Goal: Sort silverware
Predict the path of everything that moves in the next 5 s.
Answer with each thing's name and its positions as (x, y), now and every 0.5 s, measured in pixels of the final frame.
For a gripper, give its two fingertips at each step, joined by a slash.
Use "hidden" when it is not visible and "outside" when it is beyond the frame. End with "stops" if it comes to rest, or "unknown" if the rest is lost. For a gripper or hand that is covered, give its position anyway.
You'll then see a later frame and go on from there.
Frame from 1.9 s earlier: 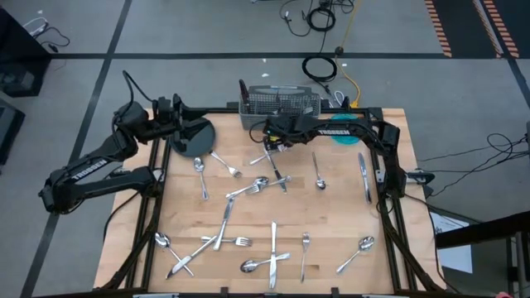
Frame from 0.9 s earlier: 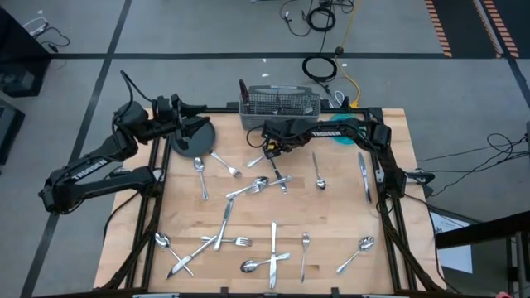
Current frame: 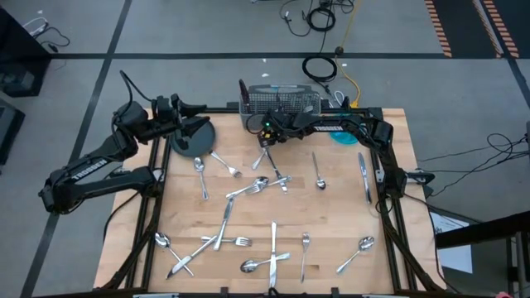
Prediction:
robot's left gripper: (207, 107)/(208, 117) (207, 109)/(209, 119) (231, 134)/(237, 140) (253, 145)/(260, 151) (259, 152)/(266, 159) (263, 161)/(264, 162) (267, 152)/(267, 152) (258, 141)/(258, 142) (239, 127)/(239, 128) (236, 130)/(236, 131) (236, 130)/(236, 131)
robot's right gripper: (269, 137)/(277, 135) (272, 147)/(272, 147) (286, 140)/(289, 138) (334, 144)/(342, 138) (334, 152)/(341, 145) (332, 159)/(338, 152) (335, 153)/(341, 146) (297, 141)/(307, 135) (279, 147)/(293, 141) (275, 143)/(288, 139) (278, 151)/(291, 145)

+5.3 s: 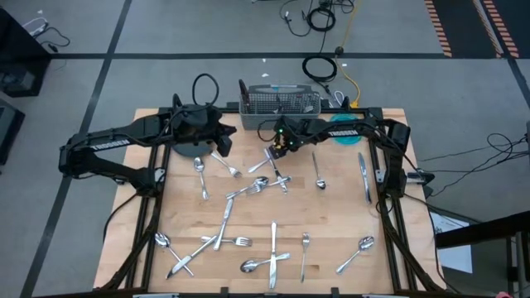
silver fork: (267, 161) (280, 149) (292, 138) (304, 120) (314, 99) (304, 99) (299, 100) stops
robot's left gripper: (235, 128)/(236, 129) (235, 128)/(235, 128) (235, 128)/(235, 128) (238, 124)/(238, 125) (215, 113)/(215, 114) (211, 121)/(211, 122) (211, 121)/(211, 121) (211, 121)/(211, 121) (211, 121)/(211, 121) (221, 134)/(221, 134) (223, 136)/(223, 136)
robot's right gripper: (276, 151)/(286, 147) (282, 152)/(282, 152) (296, 139)/(296, 139) (339, 109)/(339, 109) (334, 78)/(334, 78) (323, 76)/(323, 76) (311, 82)/(311, 82) (303, 93)/(303, 93) (299, 97)/(300, 95) (301, 92)/(305, 81) (295, 155)/(293, 143)

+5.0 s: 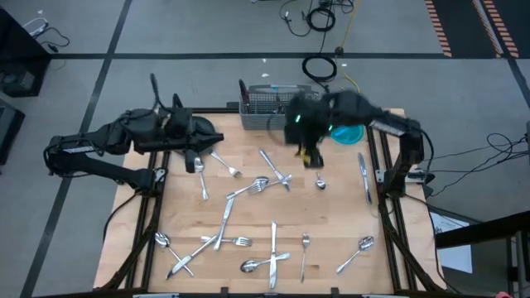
silver fork: (268, 185) (268, 185) (268, 184) (268, 184) (273, 185) (285, 171) (312, 123) (315, 107) (304, 104) (298, 102) (298, 102)
slender silver spoon: (248, 188) (248, 188) (248, 188) (248, 188) (247, 180) (246, 173) stops
robot's left gripper: (223, 136)/(223, 136) (199, 136)/(198, 137) (199, 137)/(198, 138) (201, 140)/(200, 141) (201, 140)/(201, 141) (201, 141)/(201, 142) (198, 137)/(198, 138) (200, 132)/(200, 133) (207, 131)/(206, 132) (208, 133)/(208, 134) (210, 136)/(210, 137)
robot's right gripper: (295, 155)/(293, 143) (263, 179)/(261, 168) (260, 190)/(258, 179) (260, 192)/(259, 183) (261, 187)/(261, 187) (252, 176)/(252, 176) (296, 95)/(296, 95) (321, 84)/(321, 84) (307, 85)/(307, 85) (301, 83)/(301, 83) (299, 87)/(299, 87)

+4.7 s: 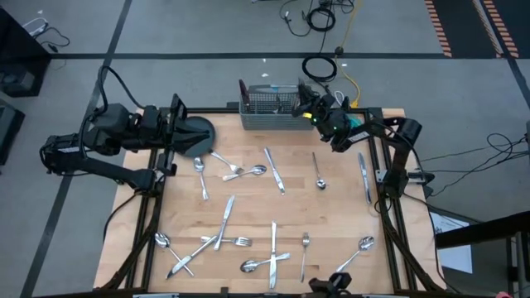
robot's left gripper: (209, 133)/(208, 134) (210, 136)/(210, 137) (210, 136)/(210, 137) (210, 136)/(210, 137) (210, 136)/(210, 136) (213, 136)/(213, 137) (222, 139)/(222, 140) (258, 153)/(258, 154) (254, 147)/(254, 148) (254, 151)/(253, 152) (252, 157)/(252, 158)
robot's right gripper: (300, 84)/(300, 84) (299, 87)/(300, 86) (298, 86)/(301, 86) (296, 88)/(300, 87) (297, 83)/(302, 80) (323, 133)/(329, 130) (326, 204)/(331, 199) (352, 250)/(355, 243) (354, 257)/(357, 250) (335, 275)/(341, 272) (354, 264)/(363, 262)

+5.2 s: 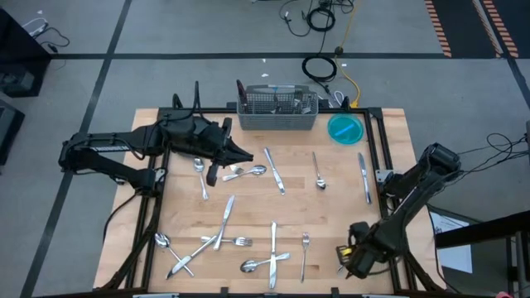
large silver spoon: (357, 253) hidden (325, 238) hidden hidden (313, 209) (312, 208) (313, 208) (313, 208) hidden hidden
robot's left gripper: (252, 158)/(252, 159) (252, 158)/(252, 159) (252, 158)/(252, 158) (253, 157)/(252, 157) (252, 157)/(252, 157) (252, 158)/(252, 158) (253, 154)/(253, 155) (253, 152)/(253, 153) (253, 152)/(253, 153) (253, 152)/(253, 153) (248, 148)/(248, 148)
robot's right gripper: (359, 260)/(367, 259) (346, 264)/(354, 263) (337, 239)/(344, 239) (311, 223)/(316, 220) (305, 208)/(311, 204) (312, 203)/(311, 196) (314, 207)/(312, 201) (316, 212)/(314, 205) (317, 213)/(315, 206) (319, 207)/(319, 207) (310, 172)/(310, 172)

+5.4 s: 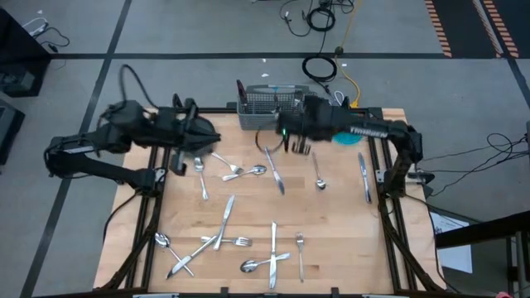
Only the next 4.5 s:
large silver spoon: hidden hidden (282, 93) (281, 96) (280, 99) (277, 101) stops
robot's left gripper: (219, 136)/(219, 137) (205, 128)/(205, 129) (208, 132)/(208, 133) (209, 133)/(209, 134) (210, 135)/(210, 136) (211, 133)/(211, 134) (211, 133)/(210, 134) (219, 138)/(219, 138) (230, 158)/(230, 164) (229, 155)/(228, 162)
robot's right gripper: (303, 122)/(303, 122) (294, 94)/(294, 94) (281, 89)/(281, 89) (284, 101)/(284, 101) (283, 100)/(283, 100) (282, 104)/(279, 102) (282, 98)/(275, 91) (293, 82)/(294, 71) (335, 108)/(343, 96) (345, 146)/(349, 132)

